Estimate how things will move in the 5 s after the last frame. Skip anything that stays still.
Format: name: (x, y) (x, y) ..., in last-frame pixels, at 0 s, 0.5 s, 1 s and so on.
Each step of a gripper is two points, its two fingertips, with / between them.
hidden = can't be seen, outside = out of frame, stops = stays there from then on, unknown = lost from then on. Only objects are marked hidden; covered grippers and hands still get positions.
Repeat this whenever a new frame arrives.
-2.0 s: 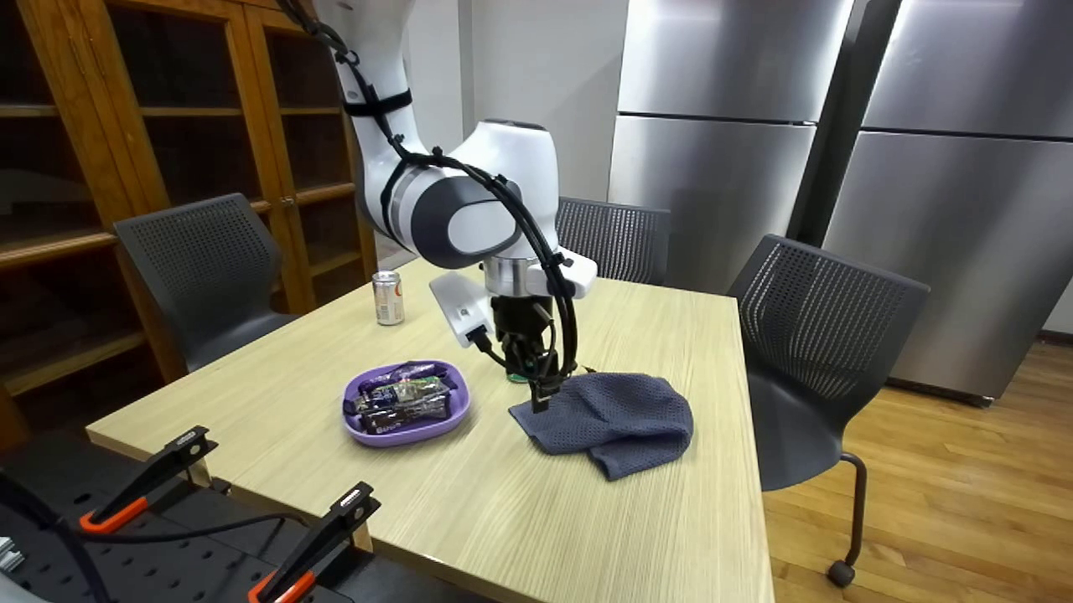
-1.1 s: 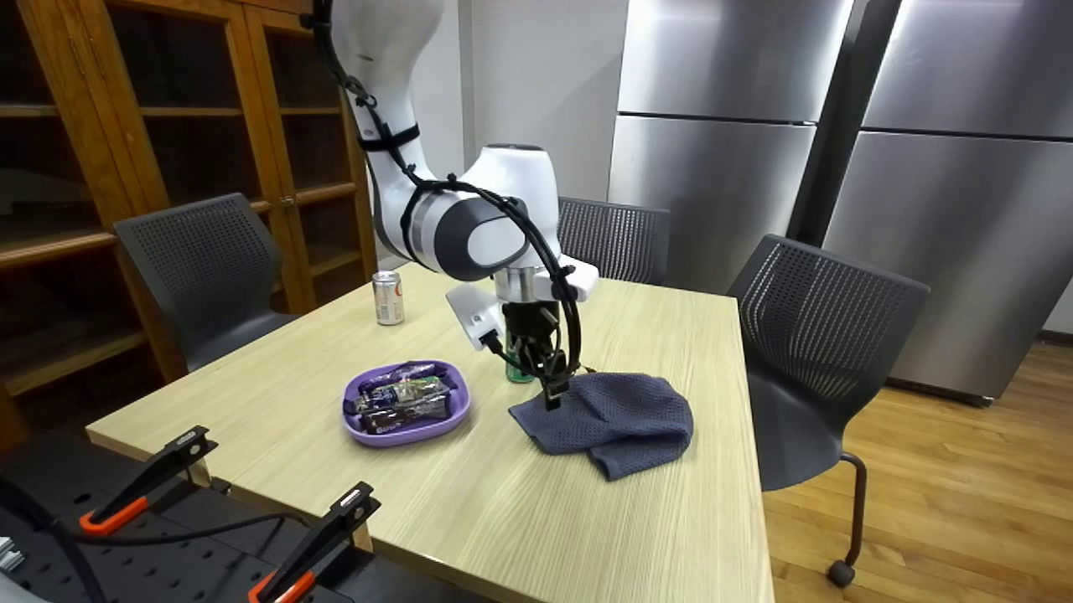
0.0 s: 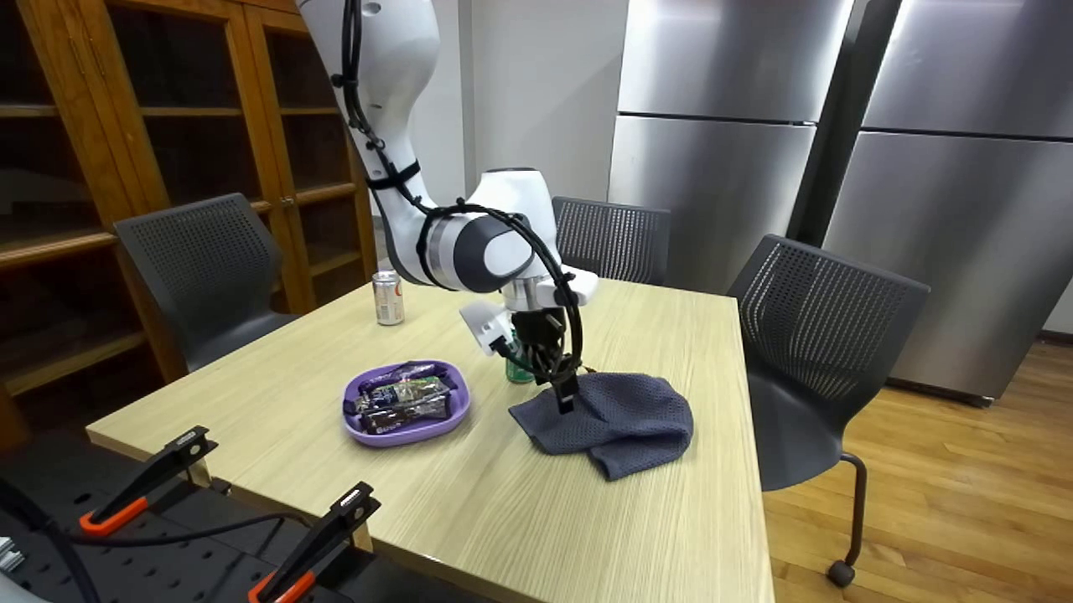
gripper: (568, 411)/(542, 386) (570, 415)/(544, 391) (572, 418)/(545, 394) (577, 415)/(549, 394) (579, 417)/(549, 397) (579, 419)/(549, 401) (570, 420)/(558, 412) (565, 414)/(564, 414) (564, 397)/(563, 396) (555, 385)/(553, 385) (537, 374)/(535, 373)

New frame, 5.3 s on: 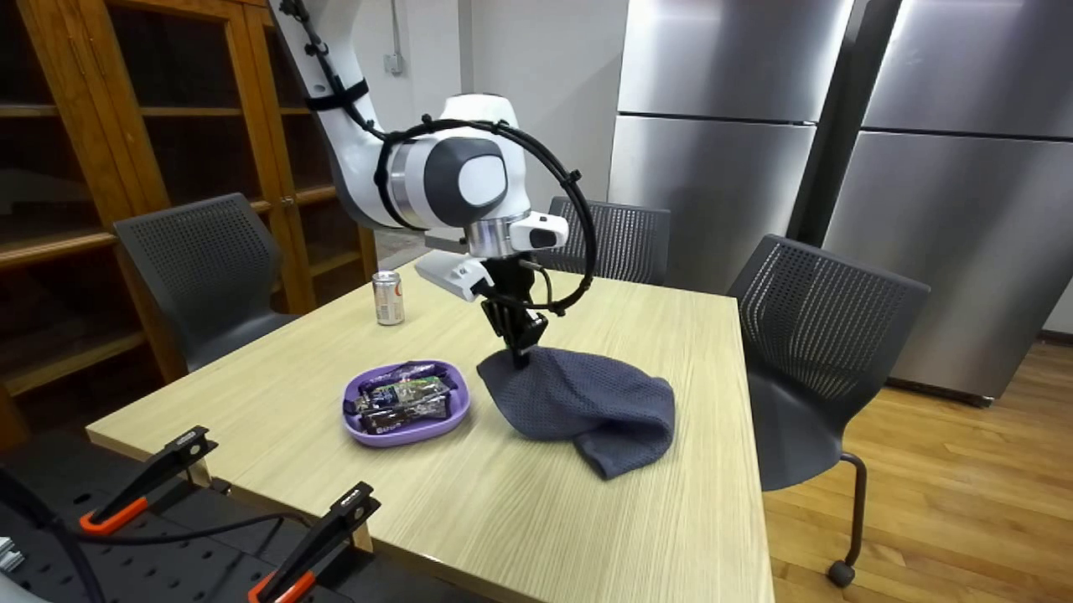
dark blue-gray towel: (585, 404) (561, 397) (540, 394) (520, 392) (488, 390) (451, 390) (419, 389) (394, 389) (397, 393) (403, 398) (413, 404)
gripper: (523, 367)/(520, 366) (489, 356)/(487, 355) (456, 351)/(454, 350) (422, 350)/(419, 349) (384, 346)/(382, 345) (345, 340)/(343, 339) (302, 335)/(300, 334) (265, 335)/(262, 334) (269, 335)/(267, 335) (308, 352)/(306, 352) (339, 362)/(335, 361)

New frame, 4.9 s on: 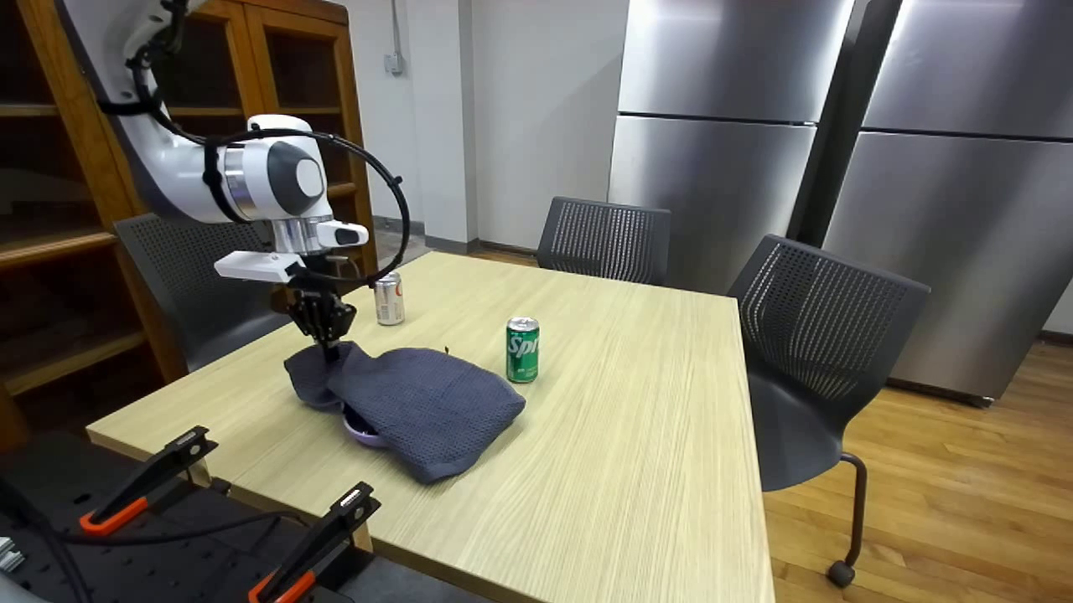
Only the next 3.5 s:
gripper: (333, 360)/(330, 359) (356, 360)/(335, 357) (372, 354)/(334, 349) (382, 353)/(345, 347) (392, 349)/(356, 342) (392, 341)/(356, 333) (398, 340)/(361, 329) (412, 341)/(375, 328)

